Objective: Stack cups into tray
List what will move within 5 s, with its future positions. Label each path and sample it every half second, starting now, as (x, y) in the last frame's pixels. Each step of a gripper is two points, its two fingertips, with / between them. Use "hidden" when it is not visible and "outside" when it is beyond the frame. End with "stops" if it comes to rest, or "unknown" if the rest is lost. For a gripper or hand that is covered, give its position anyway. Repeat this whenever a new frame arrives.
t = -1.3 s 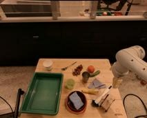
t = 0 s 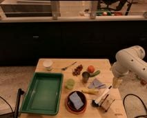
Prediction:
robot's right gripper: (115, 86)/(111, 69) (113, 86)/(108, 70) (111, 86)/(106, 70) (110, 86)/(104, 70) (109, 85)/(102, 70) (109, 85)/(100, 70) (108, 85)/(98, 71) (108, 85)/(98, 71) (109, 85)/(97, 72) (109, 85)/(96, 73) (109, 85)/(96, 74)

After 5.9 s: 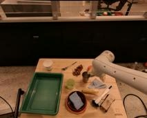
robot's right gripper: (103, 80)/(88, 73) (101, 77)/(85, 72) (99, 75)/(83, 72) (95, 75)/(80, 73) (93, 75)/(78, 74) (92, 75)/(77, 73) (92, 75)/(78, 73) (93, 75)/(79, 73) (91, 76)/(81, 74) (88, 76)/(86, 75) (87, 75)/(86, 75)

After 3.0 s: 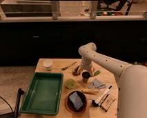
dark metal cup: (86, 77) (85, 76) (85, 76) (85, 76) (85, 75) (85, 75) (84, 74) (84, 74) (84, 73) (81, 72) (77, 72)
robot's right gripper: (92, 75)/(78, 73) (93, 75)/(79, 73) (91, 76)/(81, 74) (88, 76)/(86, 75) (87, 75)/(86, 75) (88, 75)/(87, 75) (88, 74)/(87, 74) (86, 73)/(85, 73) (86, 72)/(82, 72) (81, 70)/(80, 70) (77, 70)/(76, 70)

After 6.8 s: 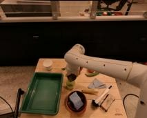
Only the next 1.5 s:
robot's right gripper: (75, 75)/(68, 76) (72, 76)/(70, 76) (71, 76)/(70, 76) (71, 78)/(70, 78)

